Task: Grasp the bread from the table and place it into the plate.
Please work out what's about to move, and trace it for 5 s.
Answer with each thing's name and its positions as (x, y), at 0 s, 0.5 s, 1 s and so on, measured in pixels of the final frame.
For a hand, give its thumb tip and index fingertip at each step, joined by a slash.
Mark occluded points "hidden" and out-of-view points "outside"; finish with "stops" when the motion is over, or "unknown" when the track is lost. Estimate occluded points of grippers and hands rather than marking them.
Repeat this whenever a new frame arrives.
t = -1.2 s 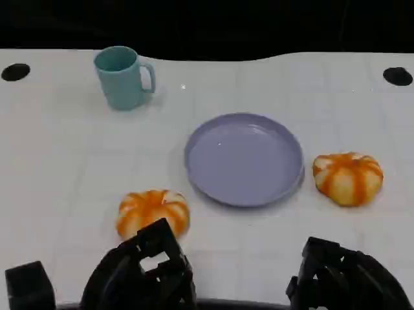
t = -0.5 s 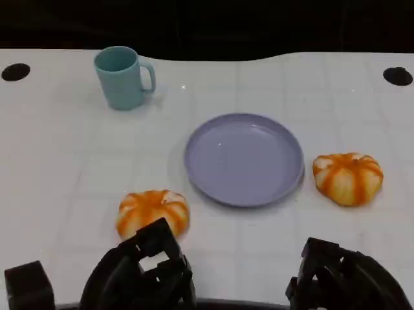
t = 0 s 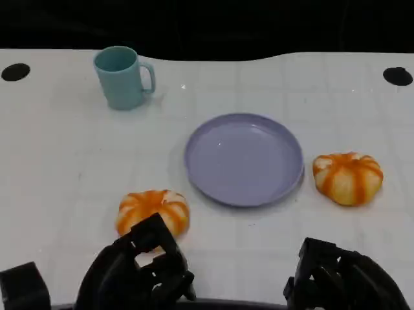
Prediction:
orange-striped bread bun: (153, 220) (153, 220) (153, 220) (153, 220) (153, 220) (153, 217) (154, 215) (151, 207) (151, 185) (161, 156) (200, 133)
left robot hand: (176, 260)/(186, 266) (179, 251)/(187, 194) (174, 261)/(187, 181) (166, 260)/(181, 178) (159, 252)/(175, 188) (160, 242)/(175, 196) (167, 239)/(176, 199) (166, 235)/(171, 196) (165, 215)/(168, 178) (174, 188)/(177, 151) (208, 166)/(213, 127)

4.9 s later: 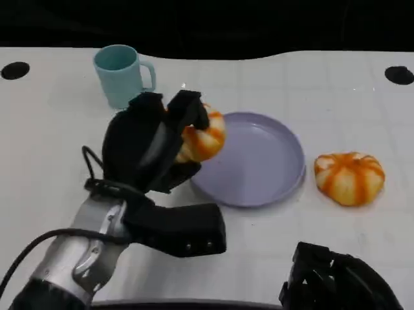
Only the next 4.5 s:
orange-striped bread bun: (191, 133) (233, 134) (238, 155) (234, 176) stops
left robot hand: (200, 166)/(204, 127) (239, 165)/(246, 126) (246, 168)/(256, 116) (244, 174)/(257, 109) (237, 185)/(246, 126) (217, 197)/(230, 170) (190, 234)/(206, 229) (186, 257)/(198, 253) (181, 259)/(191, 254) (180, 260)/(189, 255)

